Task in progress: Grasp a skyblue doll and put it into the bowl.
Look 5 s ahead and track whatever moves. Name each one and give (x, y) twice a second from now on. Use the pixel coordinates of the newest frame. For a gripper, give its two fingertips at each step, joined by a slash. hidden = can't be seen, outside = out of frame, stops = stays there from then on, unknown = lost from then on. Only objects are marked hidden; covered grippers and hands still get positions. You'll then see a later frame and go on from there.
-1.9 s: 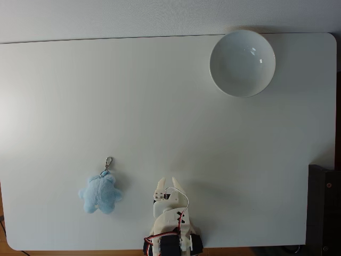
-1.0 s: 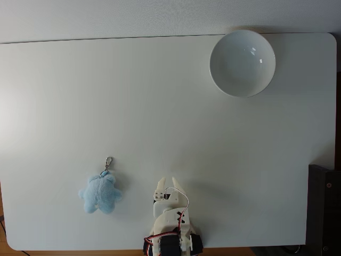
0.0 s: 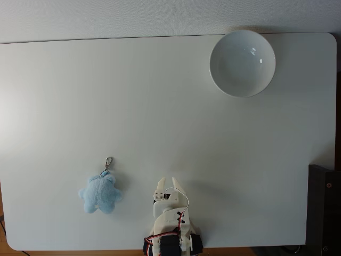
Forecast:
gripper: (167, 162)/(168, 164) (167, 162)/(168, 165) (176, 163)/(174, 178) (185, 164)/(180, 174) (186, 169)/(181, 174) (148, 165)/(152, 169) (80, 168)/(105, 178) (59, 188)/(90, 196) (79, 183)/(107, 197) (94, 178)/(120, 195) (93, 175)/(125, 193)

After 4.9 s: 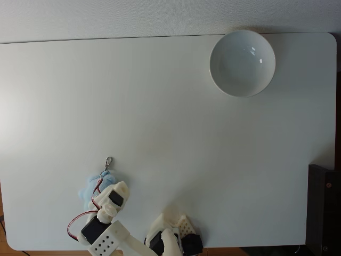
sky-blue plush doll: (100, 193) (100, 193) (99, 193) (103, 189) (102, 187) (110, 178) (124, 165) (138, 151) (170, 133) (210, 114) (234, 97)
gripper: (95, 176)/(124, 194) (101, 173)/(131, 193) (97, 172)/(129, 189) (95, 173)/(116, 183) (93, 172)/(106, 178) (92, 172)/(97, 174) (91, 161)/(96, 164) (123, 133)/(127, 137) (167, 114)/(168, 119) (216, 91)/(215, 97) (237, 75)/(235, 81)

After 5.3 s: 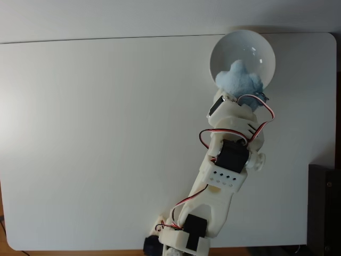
sky-blue plush doll: (241, 85) (265, 76) (280, 61) (287, 52) (283, 44) (275, 38) (262, 39) (239, 63) stops
gripper: (246, 65)/(243, 71) (274, 55)/(270, 60) (292, 43)/(287, 48) (297, 35)/(293, 40) (300, 28)/(297, 32) (288, 22)/(284, 27) (287, 25)/(272, 42) (286, 27)/(269, 46) (287, 23)/(284, 27) (251, 42)/(250, 46) (209, 77)/(208, 81)

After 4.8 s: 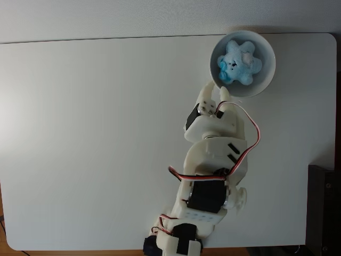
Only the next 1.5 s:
gripper: (223, 58)/(222, 62) (185, 111)/(186, 114) (150, 136)/(153, 137) (146, 149)/(149, 150)

